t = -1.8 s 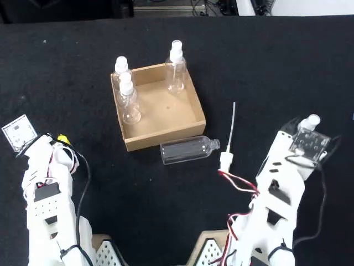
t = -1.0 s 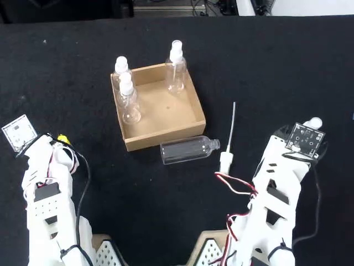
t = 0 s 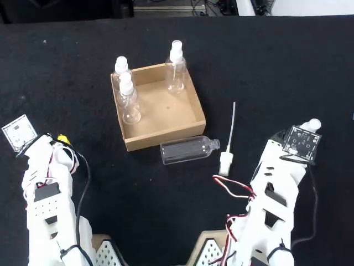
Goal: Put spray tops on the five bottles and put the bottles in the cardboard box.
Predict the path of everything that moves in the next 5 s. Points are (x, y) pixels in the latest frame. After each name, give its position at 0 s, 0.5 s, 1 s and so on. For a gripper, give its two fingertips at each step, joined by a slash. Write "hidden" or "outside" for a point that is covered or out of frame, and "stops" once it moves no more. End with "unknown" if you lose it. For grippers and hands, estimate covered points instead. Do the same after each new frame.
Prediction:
right gripper: (285, 130)/(316, 145) (285, 130)/(322, 145) (288, 126)/(326, 141) (281, 123)/(319, 137) (281, 123)/(319, 137) (282, 124)/(321, 137) (283, 125)/(322, 138) (282, 128)/(322, 141) (282, 129)/(320, 142) (287, 124)/(324, 136) (284, 124)/(319, 136)

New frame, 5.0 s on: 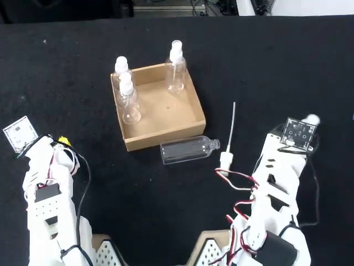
clear bottle with white spray top: (298, 139) (291, 134) (253, 121) (215, 108) (183, 99) (177, 102) (174, 99) stops
right gripper: (284, 124)/(319, 136) (280, 123)/(305, 132) (241, 110)/(268, 115) (202, 98)/(231, 98) (170, 89)/(199, 85) (164, 95)/(190, 89) (161, 93)/(185, 87) (159, 93)/(184, 87) (158, 94)/(183, 86) (158, 93)/(182, 85) (159, 89)/(183, 81)

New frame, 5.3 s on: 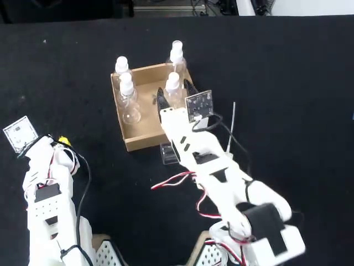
clear bottle with white spray top: (173, 98) (173, 98) (172, 98) (172, 97) (170, 95) (170, 96) (173, 100) (171, 98) (167, 94) (164, 91) (161, 89)
right gripper: (160, 87)/(185, 79) (174, 99)/(189, 95) (184, 107)/(191, 106) (182, 105)/(189, 104) (179, 103)/(186, 101) (179, 105)/(186, 104) (180, 114)/(186, 112) (177, 112)/(184, 111) (173, 109)/(180, 108) (170, 106)/(177, 104) (168, 103)/(174, 102)

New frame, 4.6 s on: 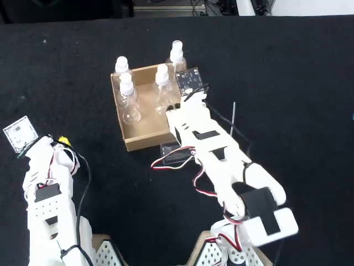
clear bottle with white spray top: (163, 90) (161, 88) (158, 86) (156, 84) stops
right gripper: (170, 105)/(176, 104) (167, 103)/(174, 101) (165, 100)/(171, 98) (162, 98)/(169, 96) (159, 99)/(166, 98) (157, 100)/(163, 98) (163, 96)/(169, 94) (186, 107)/(195, 104) (188, 159)/(197, 148) (191, 165)/(195, 147) (194, 172)/(194, 145)

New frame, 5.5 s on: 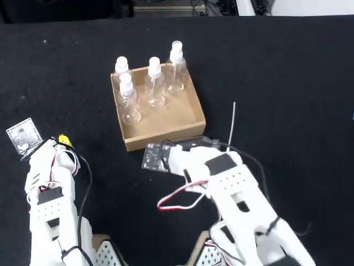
clear bottle without top: (189, 150) (189, 152) (182, 170) (185, 170) (188, 169) (190, 169) hidden (297, 160) (297, 162) (296, 164) (291, 170)
right gripper: (191, 166)/(191, 141) (189, 164)/(191, 142) (180, 182)/(191, 164) (182, 181)/(194, 163) (184, 180)/(196, 162) (215, 174)/(228, 162) (289, 158)/(304, 161) (312, 159)/(310, 155) (309, 165)/(294, 152) (310, 167)/(294, 153) (301, 176)/(294, 159)

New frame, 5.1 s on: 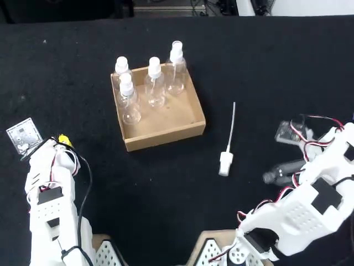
clear bottle without top: (290, 171) (303, 157) (300, 157) (296, 157) hidden (322, 100) (317, 104) (312, 110) (314, 114) (315, 118) (315, 118)
right gripper: (299, 178)/(294, 160) (298, 167)/(313, 158) (296, 167)/(311, 157) (292, 166)/(308, 155) (305, 140)/(323, 137) (312, 102)/(335, 106) (308, 91)/(332, 99) (305, 94)/(329, 106) (306, 97)/(333, 110) (309, 98)/(344, 116) (318, 91)/(353, 113)

